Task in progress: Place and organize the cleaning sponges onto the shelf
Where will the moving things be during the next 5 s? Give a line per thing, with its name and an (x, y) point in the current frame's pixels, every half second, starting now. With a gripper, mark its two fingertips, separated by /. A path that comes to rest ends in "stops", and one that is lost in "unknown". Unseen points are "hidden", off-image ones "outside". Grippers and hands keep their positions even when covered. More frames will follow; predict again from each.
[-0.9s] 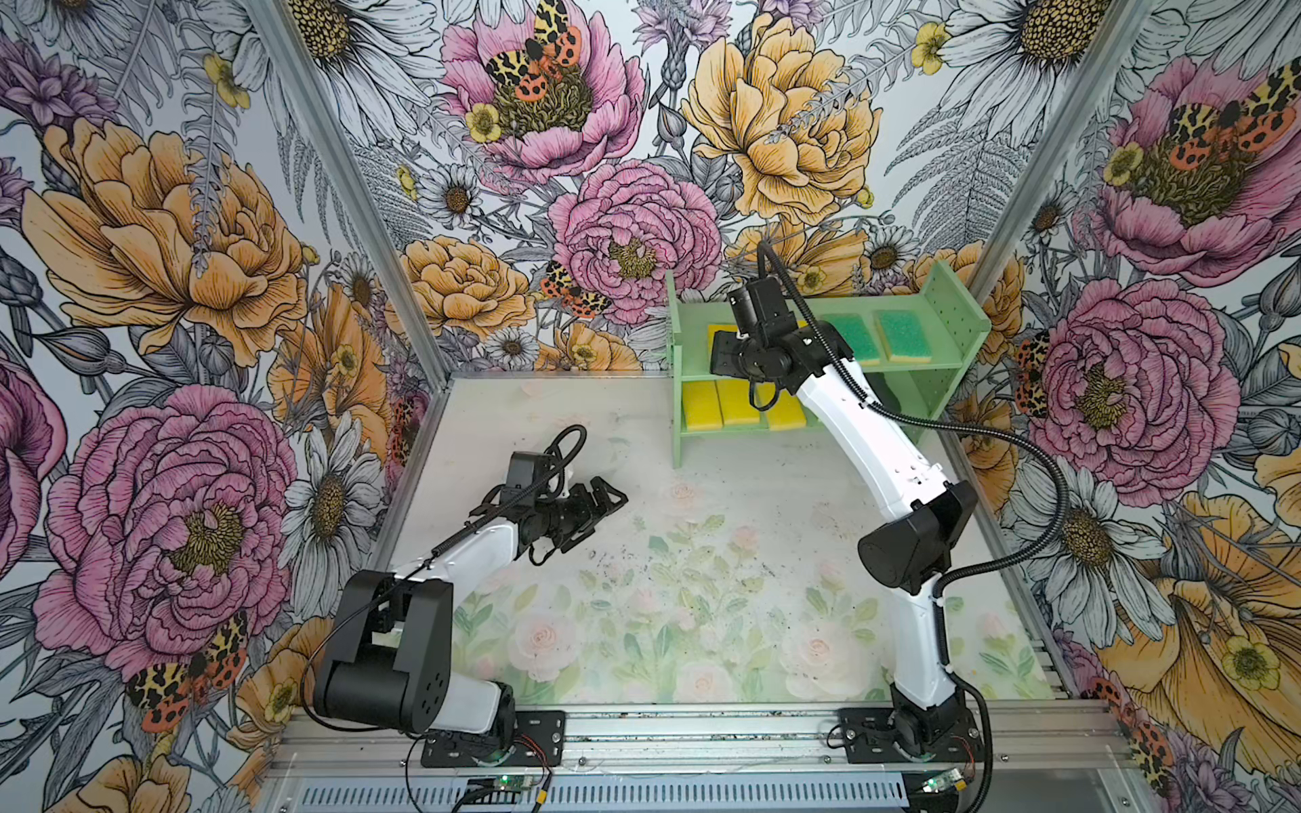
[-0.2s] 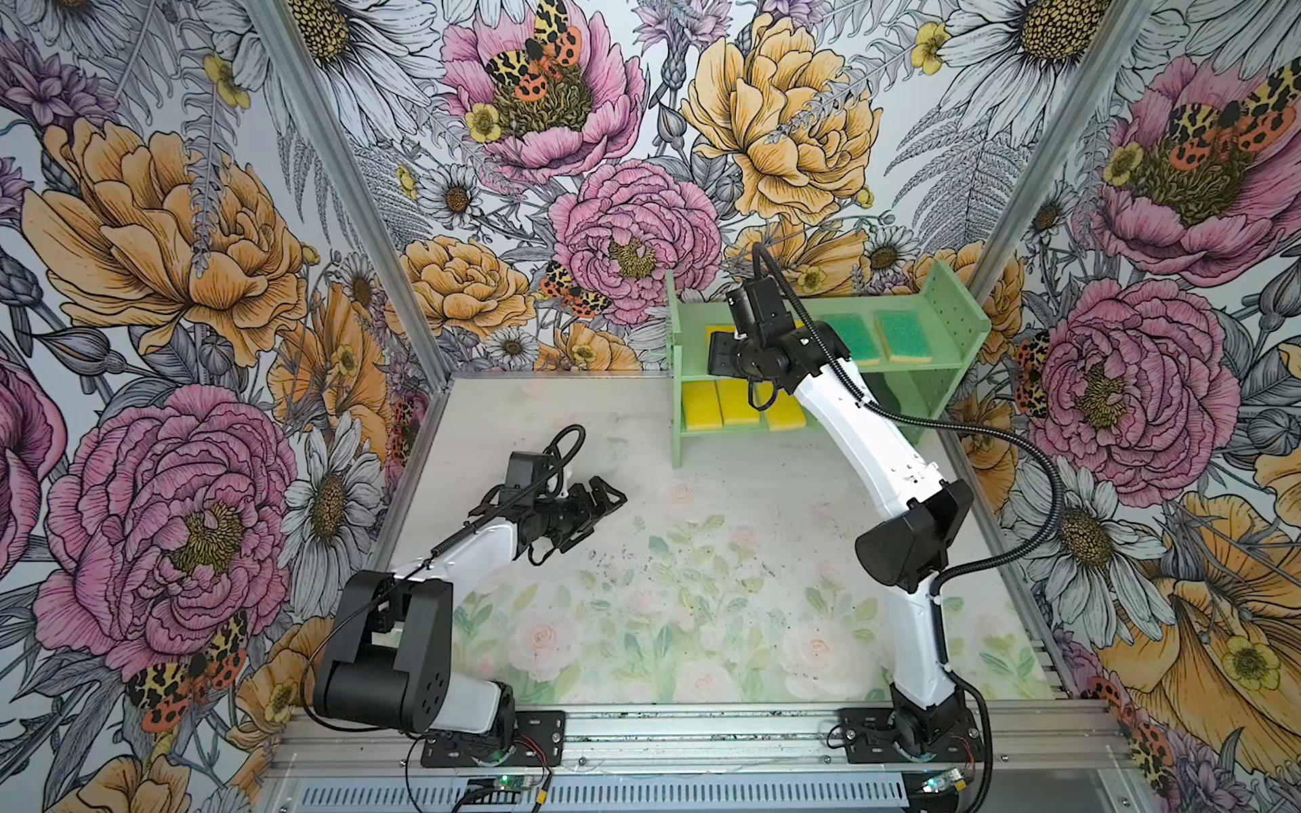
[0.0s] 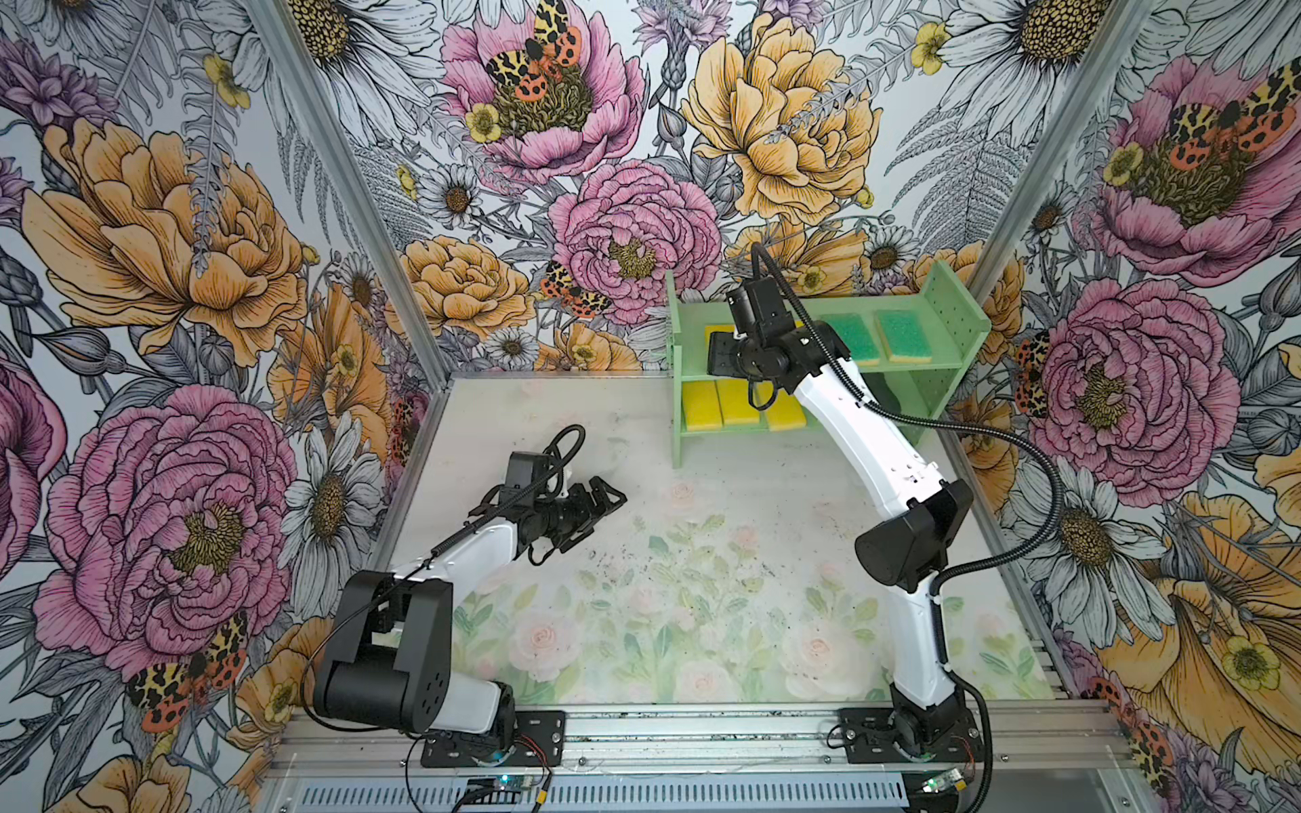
robot's left gripper: (594, 528)/(625, 499) (593, 528)/(625, 499) (593, 529)/(624, 500) (590, 524)/(621, 496) (576, 474)/(612, 453) (534, 423)/(580, 411) (507, 409)/(561, 400) (497, 435)/(554, 431) (482, 469)/(537, 462) (490, 478)/(542, 473) (486, 469)/(538, 462)
robot's right gripper: (711, 355)/(745, 357) (709, 355)/(746, 357) (705, 350)/(752, 353) (710, 336)/(759, 340) (788, 325)/(845, 323) (831, 418)/(889, 411) (832, 457)/(883, 453) (831, 484)/(881, 481) (836, 476)/(886, 475) stops

